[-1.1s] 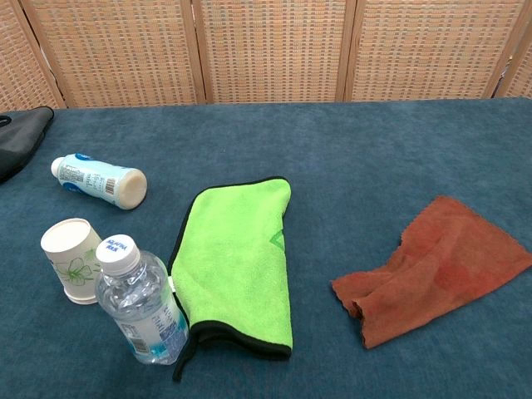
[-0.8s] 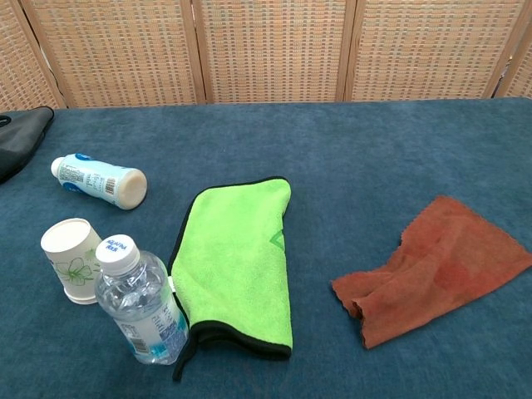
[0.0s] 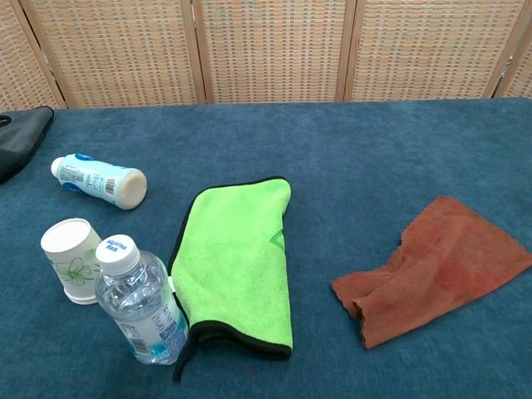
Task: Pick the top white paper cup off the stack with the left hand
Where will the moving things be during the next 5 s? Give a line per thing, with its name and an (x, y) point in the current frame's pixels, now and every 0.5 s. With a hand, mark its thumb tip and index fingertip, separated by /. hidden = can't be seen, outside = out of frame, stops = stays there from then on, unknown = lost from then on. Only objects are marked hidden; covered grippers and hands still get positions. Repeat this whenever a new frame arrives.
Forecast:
white paper cup with green floral print: (77, 260) (77, 260) (77, 260) (77, 260) (77, 260) (77, 260) (77, 260) (76, 255) (72, 237) (49, 171) (9, 154)
black and silver robot hand: outside outside (0, 223)/(12, 162) (21, 246)/(64, 194) (42, 250)/(79, 204) (47, 253)/(80, 210) (50, 255)/(80, 214) (50, 253)/(76, 214) (44, 236)/(69, 196) (7, 167)/(37, 123) outside

